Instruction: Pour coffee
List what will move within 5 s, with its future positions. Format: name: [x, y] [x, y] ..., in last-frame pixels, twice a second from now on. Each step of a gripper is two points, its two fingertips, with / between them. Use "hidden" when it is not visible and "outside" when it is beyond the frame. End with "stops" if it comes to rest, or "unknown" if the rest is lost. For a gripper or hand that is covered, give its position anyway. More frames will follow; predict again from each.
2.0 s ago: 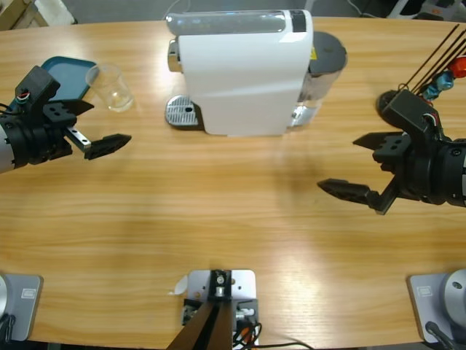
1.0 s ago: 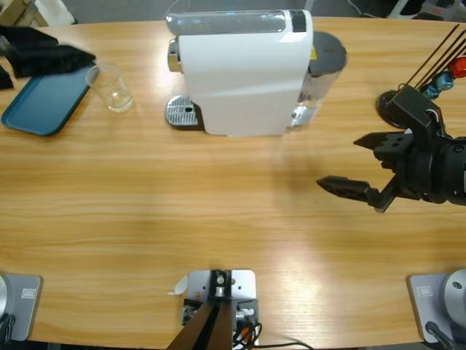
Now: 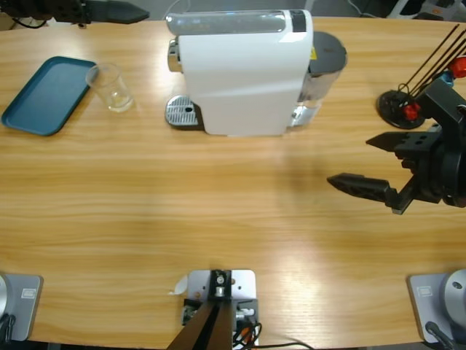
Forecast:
robot's left gripper: [127, 5]/outside [141, 17]/outside [148, 2]/outside [152, 6]/[152, 6] outside outside outside [17, 12]/[51, 22] outside/[11, 50] outside/[12, 61] outside/[12, 62]
robot's right gripper: [348, 178]/[385, 141] [351, 177]/[388, 139] [351, 177]/[388, 139] [353, 175]/[387, 141] [353, 175]/[386, 141] [353, 175]/[386, 141] [353, 175]/[387, 141] [366, 157]/[402, 135] [465, 89]/outside [464, 64]/outside [463, 67]/outside

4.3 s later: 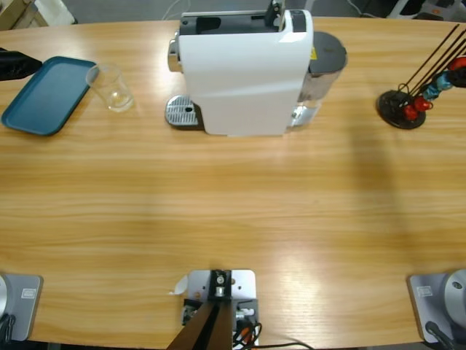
robot's left gripper: outside/[12, 59] outside/[12, 62] outside/[12, 62] outside/[2, 58] outside stops
robot's right gripper: outside [465, 60]/outside outside [463, 68]/outside outside outside outside outside outside [465, 59]/outside [465, 60]/outside

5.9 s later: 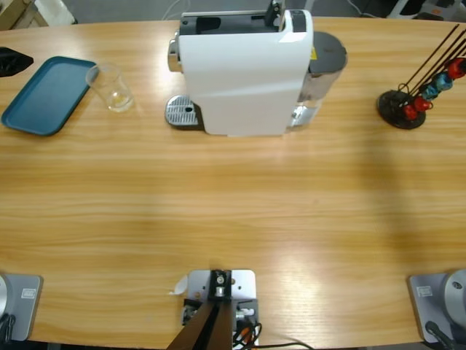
red coffee capsule: [457, 69] [457, 68] [457, 67] [458, 66] hidden hidden hidden hidden [186, 31] [196, 5] [200, 6]
robot's left gripper: outside outside outside outside outside outside outside/[11, 61] [4, 54]/[31, 72] stops
robot's right gripper: [459, 57]/outside [461, 62]/outside outside outside outside outside outside [277, 4]/[277, 4] [207, 14]/[207, 14] outside outside

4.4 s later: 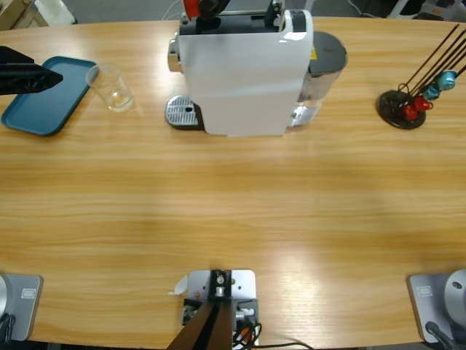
robot's right gripper: outside [215, 5]/[215, 5] outside outside [215, 13]/outside [215, 19]/outside outside outside outside outside outside

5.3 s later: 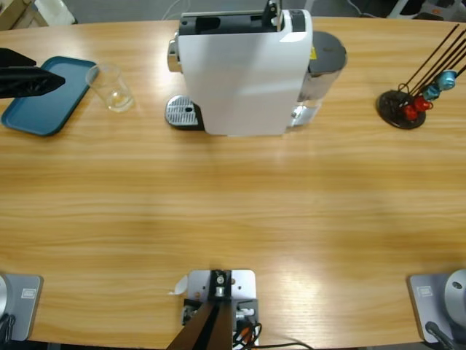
robot's left gripper: [7, 55]/[33, 75] [7, 55]/[33, 75] [7, 56]/[34, 76] [7, 56]/[34, 76] [7, 56]/[34, 76] [7, 56]/[34, 76] [7, 56]/[34, 76] [9, 57]/[35, 77] [15, 60]/[42, 80] [13, 59]/[44, 82] [16, 61]/[50, 90]
robot's right gripper: outside outside outside outside [210, 1]/[210, 1] [206, 9]/[206, 9] [203, 13]/[203, 13] [191, 37]/[191, 37] [202, 28]/[202, 28] outside [337, 126]/[388, 86]

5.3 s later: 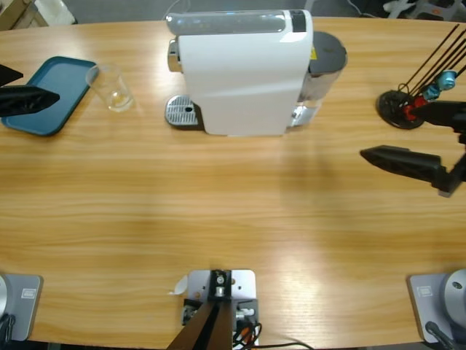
clear glass cup: [110, 87] [110, 87] [110, 87] [114, 89] [123, 94] [132, 99] [142, 85] [159, 83] [174, 90] stops
robot's left gripper: outside/[27, 93] [35, 61]/[76, 72] [69, 74]/[106, 82] [85, 78]/[119, 85] [99, 82]/[115, 85] [113, 84]/[126, 88] [128, 74]/[142, 84] [157, 81]/[169, 91] [162, 77]/[188, 98] [155, 85]/[183, 109] [96, 79]/[128, 106]
robot's right gripper: [385, 152]/[432, 111] [396, 161]/[440, 119] [395, 164]/[439, 123] [394, 165]/[438, 124] [393, 163]/[437, 123] [391, 165]/[435, 125] [390, 165]/[434, 125] [390, 164]/[433, 123] [390, 164]/[433, 123] [390, 164]/[433, 124] [399, 155]/[425, 131]

